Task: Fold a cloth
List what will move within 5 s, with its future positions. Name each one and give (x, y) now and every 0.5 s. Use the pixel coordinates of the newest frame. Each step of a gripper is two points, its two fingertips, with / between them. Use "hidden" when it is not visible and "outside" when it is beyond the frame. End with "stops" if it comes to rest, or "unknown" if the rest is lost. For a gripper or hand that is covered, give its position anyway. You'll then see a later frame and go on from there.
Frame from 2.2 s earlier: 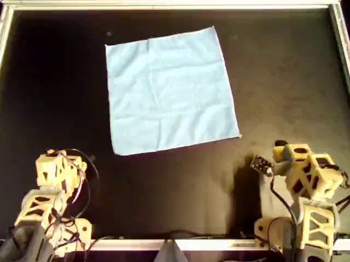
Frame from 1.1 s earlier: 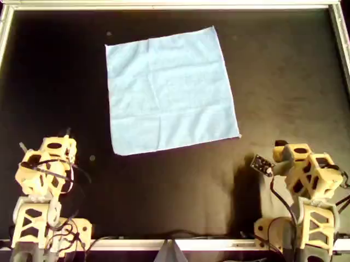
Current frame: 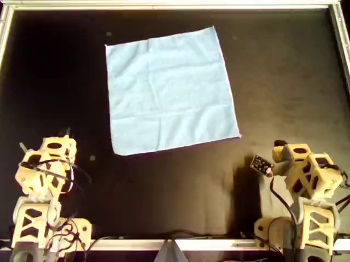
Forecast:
light blue cloth: (169, 92) (169, 92) (169, 92) (169, 92) (169, 92) (169, 92) (169, 92) (169, 92) (169, 92) (172, 95) (174, 98)
left gripper: (69, 129)/(62, 132) (69, 129)/(62, 132) (79, 130)/(73, 132) (98, 135)/(91, 134) (107, 143)/(100, 139) (117, 150)/(109, 144) (121, 152)/(113, 146) (121, 151)/(116, 147) stops
right gripper: (277, 143)/(281, 141) (280, 135)/(283, 134) (279, 129)/(284, 126) (269, 131)/(276, 125) (255, 135)/(261, 128) (241, 139)/(246, 131) (235, 138)/(238, 131) (234, 134)/(236, 128) (234, 131)/(234, 127) (235, 139)/(236, 134) (237, 146)/(238, 142)

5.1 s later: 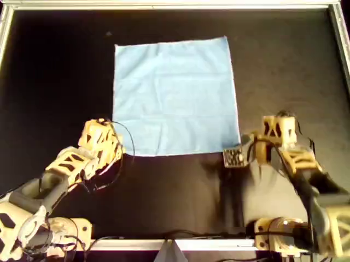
light blue cloth: (174, 99) (176, 101) (178, 93) (177, 84) (177, 75) stops
left gripper: (121, 148)/(118, 146) (121, 148)/(118, 146) (127, 124)/(124, 121) (130, 90)/(127, 88) (128, 64)/(125, 62) (128, 55)/(125, 53) (128, 52)/(123, 50) (122, 44)/(114, 41) (96, 43)/(85, 35) (60, 84)/(45, 76) (45, 130)/(32, 123)
right gripper: (237, 147)/(238, 144) (237, 149)/(238, 145) (238, 126)/(239, 123) (235, 93)/(236, 90) (230, 65)/(231, 62) (229, 56)/(230, 53) (229, 54)/(231, 49) (236, 47)/(239, 39) (260, 38)/(265, 30) (291, 85)/(299, 75) (306, 138)/(316, 127)

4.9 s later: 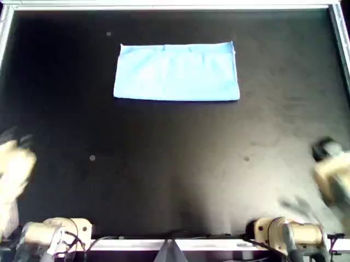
light blue cloth: (177, 73) (177, 73) (177, 73) (177, 73) (177, 73) (177, 73) (177, 73) (177, 73) (177, 73) (176, 83) (174, 99)
left gripper: (30, 137)/(12, 130) (72, 124)/(65, 121) (82, 129)/(76, 128) (93, 124)/(86, 123) (108, 114)/(100, 110) (124, 103)/(113, 97) (126, 97)/(116, 91) (127, 95)/(118, 90) (125, 93)/(120, 90) (121, 103)/(118, 101) (117, 120)/(113, 118)
right gripper: (314, 150)/(326, 139) (283, 129)/(290, 121) (273, 130)/(278, 123) (265, 124)/(270, 116) (251, 115)/(256, 105) (237, 106)/(242, 95) (233, 97)/(238, 86) (230, 93)/(234, 85) (230, 91)/(232, 86) (231, 101)/(232, 98) (231, 120)/(233, 116)

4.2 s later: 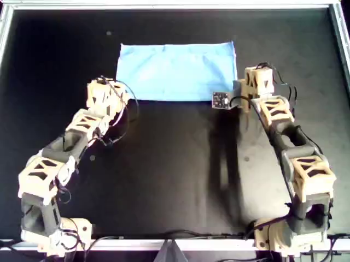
light blue cloth: (177, 73) (175, 89) (173, 106) (172, 120) (172, 123) (173, 126) (173, 126) (173, 126) (173, 126) (172, 125) (170, 124)
left gripper: (124, 92)/(120, 90) (119, 110)/(116, 108) (115, 127)/(112, 125) (112, 142)/(108, 140) (112, 143)/(108, 141) (113, 145)/(108, 143) (111, 138)/(105, 133) (104, 130)/(99, 128) (104, 130)/(99, 128) (104, 130)/(99, 128) (102, 129)/(96, 127)
right gripper: (230, 91)/(232, 87) (231, 109)/(233, 105) (232, 127)/(233, 124) (234, 142)/(235, 138) (239, 145)/(241, 139) (244, 147)/(247, 140) (243, 152)/(246, 145) (232, 159)/(243, 148) (226, 153)/(233, 143) (221, 145)/(224, 138) (217, 130)/(219, 126)

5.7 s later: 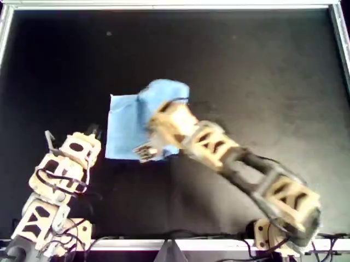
light blue cloth: (147, 122) (136, 125) (135, 125) stops
left gripper: (98, 127)/(92, 124) (90, 124)/(84, 122) (90, 124)/(84, 122) (87, 123)/(81, 122) (83, 122)/(77, 121) (81, 122)/(75, 121) (77, 120)/(70, 120) (66, 117)/(59, 118) (68, 138)/(62, 138) (70, 158)/(66, 158) (72, 175)/(68, 174)
right gripper: (149, 126)/(150, 122) (112, 136)/(113, 133) (110, 138)/(114, 133) (155, 136)/(158, 128) (230, 130)/(232, 120) (276, 142)/(279, 134) (300, 136)/(305, 132) (287, 134)/(291, 132) (286, 145)/(290, 144) (285, 157)/(289, 156) (281, 167)/(285, 166)

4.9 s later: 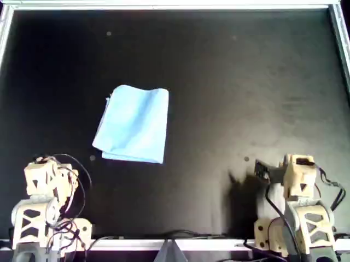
right gripper: (284, 166)/(288, 165) (271, 170)/(274, 168) (266, 171)/(270, 169) stops

